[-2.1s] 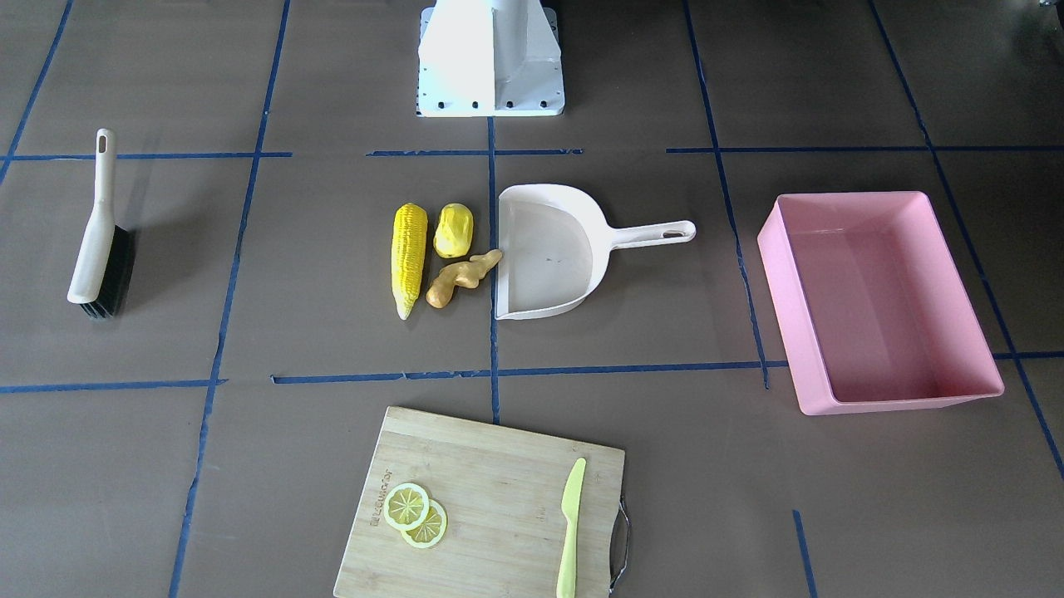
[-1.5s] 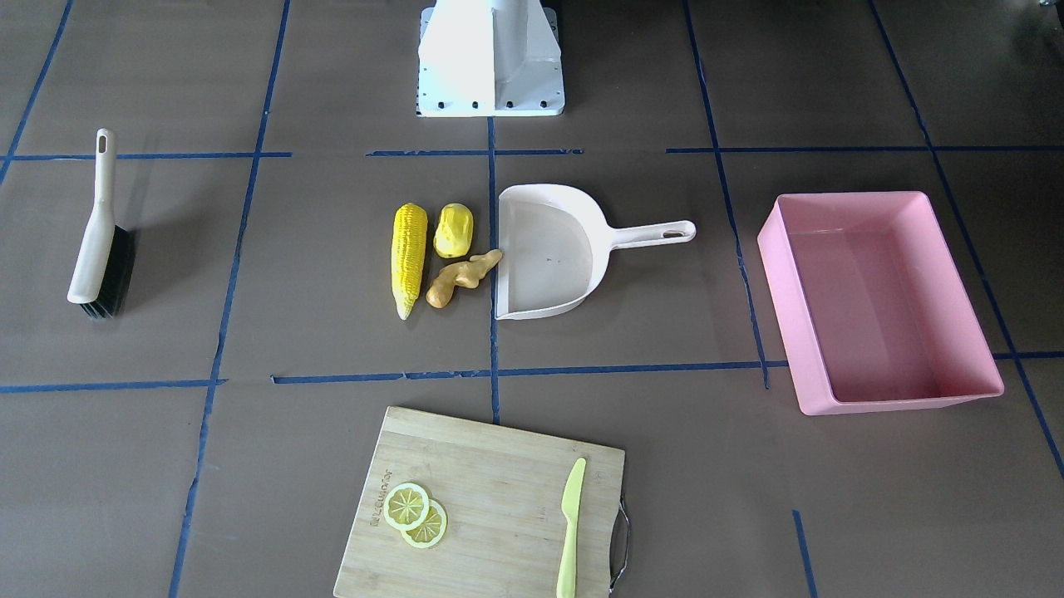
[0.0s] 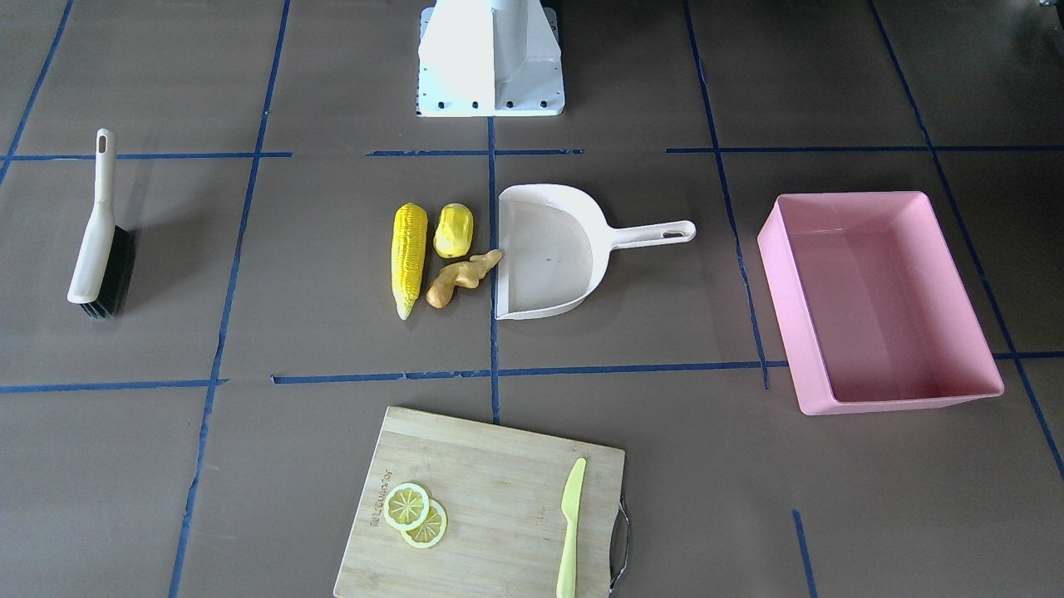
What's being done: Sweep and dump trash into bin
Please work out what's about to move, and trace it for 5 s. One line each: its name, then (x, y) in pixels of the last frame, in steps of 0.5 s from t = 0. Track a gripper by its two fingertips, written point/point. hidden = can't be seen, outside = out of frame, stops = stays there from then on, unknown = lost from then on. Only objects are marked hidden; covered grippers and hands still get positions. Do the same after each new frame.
robot's left gripper: outside outside/(1020, 229) (1010, 275)/(941, 237) (951, 275)/(885, 230) (902, 274)/(842, 227) (877, 275)/(821, 227) (870, 276)/(814, 228) stops
robot's right gripper: outside outside outside outside (63, 209)/(4, 205) (134, 187)/(80, 181) (135, 190)/(81, 181) (135, 193)/(87, 185) (138, 191)/(106, 187) stops

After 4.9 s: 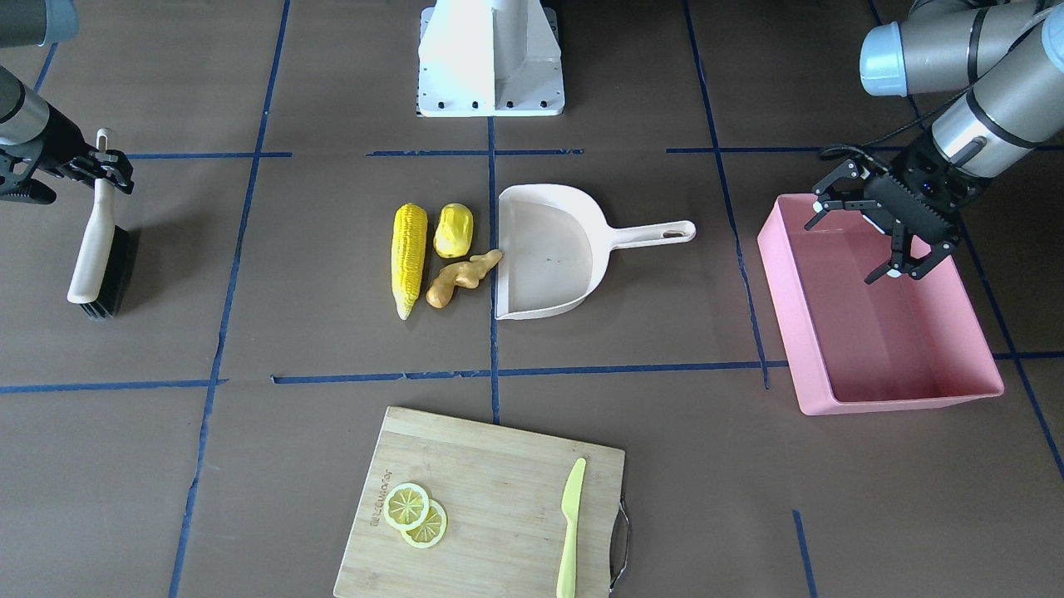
white brush with black bristles: (100, 244) (92, 245) (85, 246) (91, 241) (104, 238) (129, 238) (153, 238) stops
robot's left gripper: (865, 278)/(810, 229) (865, 278)/(810, 229) (864, 278)/(809, 229) (863, 277)/(808, 228) (809, 270)/(762, 217) (723, 249)/(698, 192) (659, 256)/(648, 201) (651, 265)/(641, 212) (651, 271)/(642, 220) (650, 270)/(641, 219) (642, 267)/(634, 218)
robot's right gripper: (133, 189)/(104, 186) (130, 189)/(101, 186) (123, 190)/(107, 189) (122, 188)/(106, 187) (144, 175)/(128, 175) (172, 169)/(155, 169) (197, 171)/(179, 171) stops

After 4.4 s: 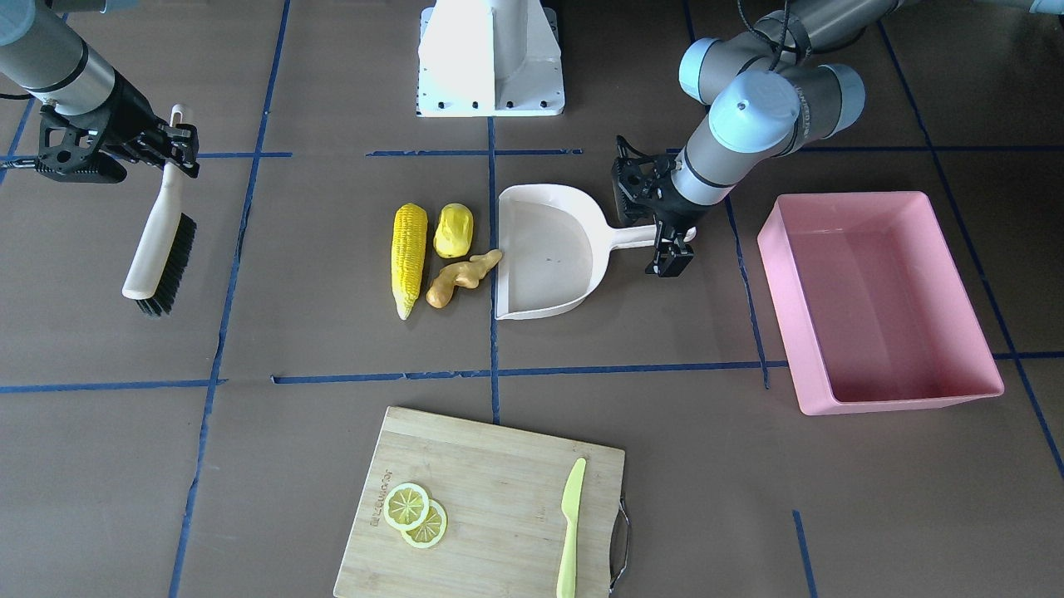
white brush with black bristles: (161, 238) (161, 237) (161, 236) (161, 236) (200, 226) (241, 215) (281, 204) (307, 193) (327, 192) (347, 198) (372, 211)
robot's left gripper: (651, 270)/(642, 219) (642, 266)/(634, 217) (644, 275)/(635, 227) (642, 269)/(635, 230) (649, 246)/(645, 229) (648, 244)/(644, 226) stops
robot's right gripper: (197, 173)/(180, 172) (199, 170)/(182, 170) (199, 170)/(182, 170) (198, 171)/(181, 170) (203, 168)/(186, 168) (234, 164)/(217, 164) (298, 148)/(280, 148) (326, 133)/(308, 132) (336, 132)/(318, 131) (352, 140)/(336, 139) (383, 159)/(368, 158)

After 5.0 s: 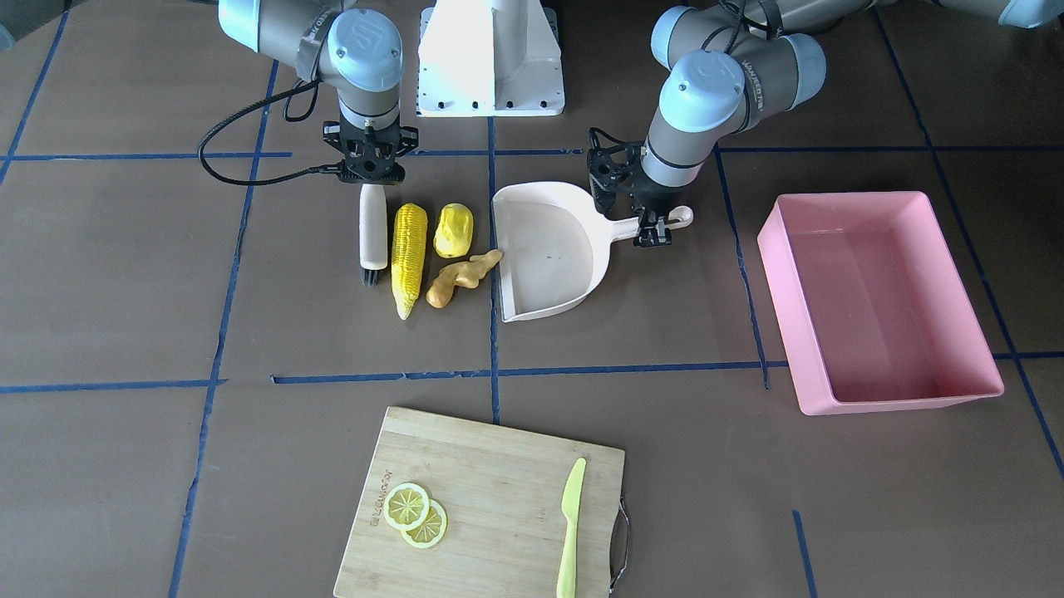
white brush with black bristles: (372, 211) (402, 206) (431, 202) (454, 200) (472, 200) (489, 201) (489, 199) (463, 200) (433, 211) (395, 210) (354, 204)
white dustpan: (560, 246) (558, 244) (556, 242) (554, 241) (552, 240) (550, 240) (549, 239) (547, 238) (543, 235) stops
yellow corn cob: (407, 257) (433, 256) (459, 255) (477, 255) (488, 256) (498, 257) (503, 255) (501, 251) stops
yellow oval potato: (454, 229) (487, 224) (520, 219) (541, 216) (548, 218) (555, 219) (558, 219) (556, 218) (552, 215) (552, 211) (555, 207)
tan ginger root: (462, 276) (477, 277) (491, 278) (501, 281) stops
robot's left gripper: (640, 243)/(637, 226) (639, 242)/(636, 225) (636, 240)/(633, 223) (634, 239)/(631, 222) (631, 239)/(627, 222) (630, 239)/(627, 222) (630, 239)/(626, 222) (629, 239)/(626, 222) (625, 237)/(622, 221) stops
robot's right gripper: (383, 159)/(368, 158) (417, 158)/(401, 158) (438, 153)/(423, 153) (465, 148)/(449, 149) (487, 162)/(472, 163) (501, 159)/(485, 160) (504, 149)/(488, 150) (475, 146)/(458, 148) (451, 151)/(434, 152) (434, 152)/(416, 152) (389, 137)/(371, 137)

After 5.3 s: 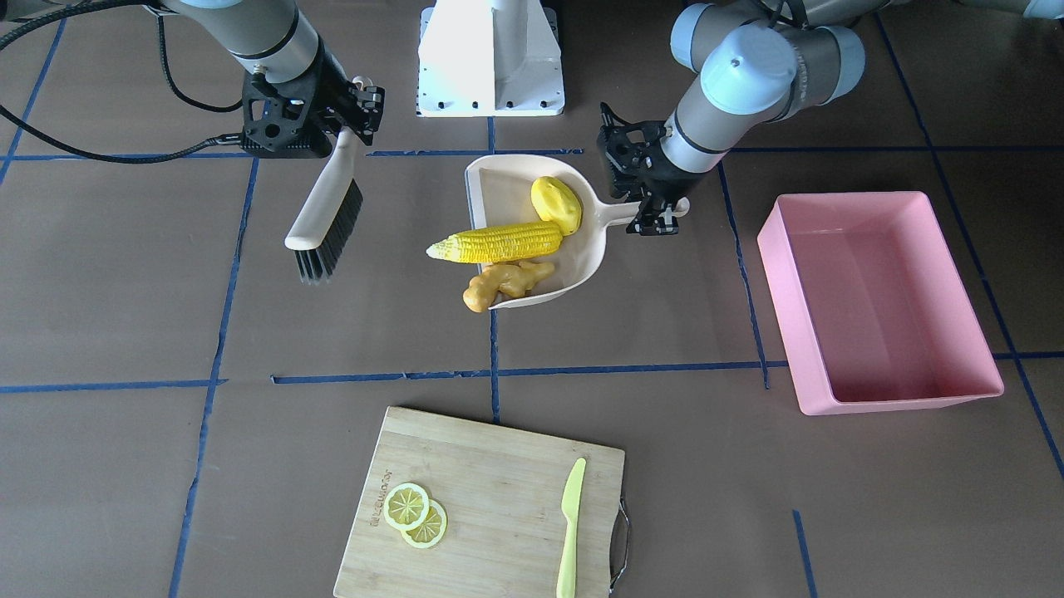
white brush with black bristles: (331, 201) (296, 219) (262, 236) (241, 245) (231, 251) (214, 250) (176, 237) (138, 224) (121, 216) (110, 210) (99, 210)
white dustpan: (545, 228) (649, 222) (754, 218) (895, 216) (966, 221) (1019, 228) (1034, 242) (1050, 256) (1055, 258) (1056, 257) (1046, 257)
yellow corn cob: (499, 243) (624, 240) (751, 237) (890, 230) (962, 227) (1009, 228) (1001, 237) (993, 246) (949, 276) (895, 314) (856, 341)
yellow oval potato: (557, 204) (659, 196) (762, 188) (889, 186) (960, 186) (1011, 190) (1018, 204) (1026, 218) (963, 229) (880, 239) (820, 246)
tan ginger root: (505, 282) (627, 284) (750, 285) (909, 272) (987, 267) (1019, 271) (943, 296) (866, 322) (845, 340) (840, 357) (836, 369)
robot's left gripper: (632, 230)/(628, 212) (708, 225)/(700, 205) (847, 210)/(834, 189) (984, 202)/(966, 183) outside/(1054, 167) outside outside outside outside outside outside
robot's right gripper: (371, 140)/(352, 140) (336, 156)/(317, 156) (309, 173)/(290, 173) (294, 181)/(274, 181) (286, 188)/(266, 187) (279, 191)/(259, 190) (232, 184)/(213, 183) (182, 161)/(163, 160) (166, 150)/(147, 150) (158, 146)/(139, 147) (134, 148)/(115, 149)

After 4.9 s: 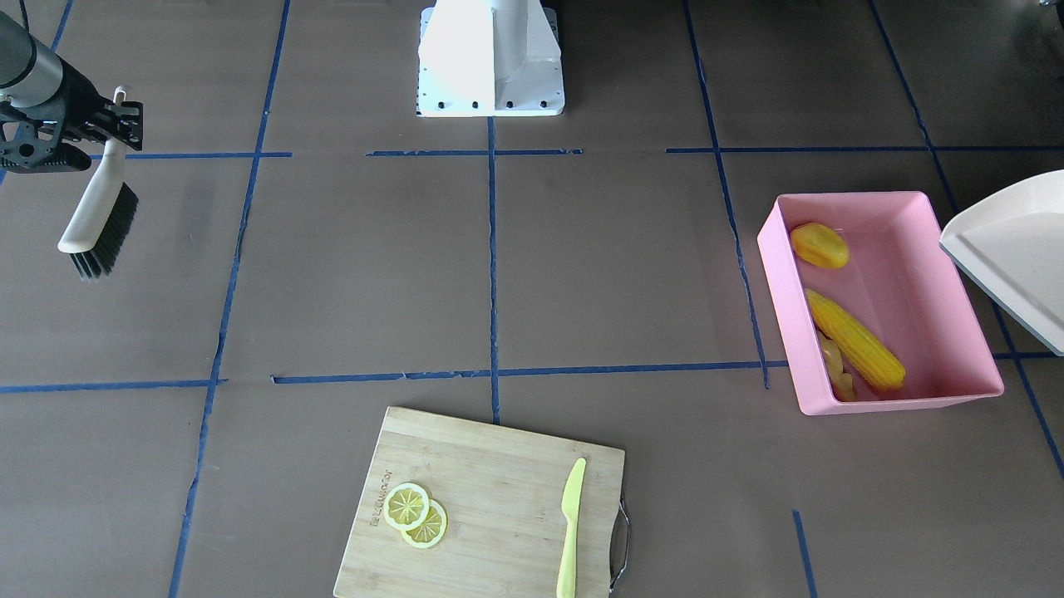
white brush with black bristles: (101, 206) (92, 220) (82, 234) (72, 248) (77, 254) (83, 259) stops
white dustpan: (1057, 256) (1016, 259) (975, 262) (933, 266) (898, 268) (863, 270) (804, 271) (736, 267) (669, 256) (601, 244) (581, 243)
robot's left gripper: outside outside outside outside/(1047, 201) (1011, 226)/(991, 207) (983, 228)/(964, 210) (931, 236)/(914, 217) (848, 251)/(838, 232) (755, 247)/(750, 228) (686, 235)/(682, 218) (660, 242)/(656, 225)
robot's right gripper: (141, 145)/(123, 145) (122, 157)/(104, 157) (108, 166)/(91, 166) (108, 185)/(91, 185) (116, 201)/(99, 201) (116, 203)/(97, 203) (129, 201)/(74, 201) (104, 207)/(43, 207) (72, 225)/(9, 222) (27, 230)/outside (18, 229)/outside

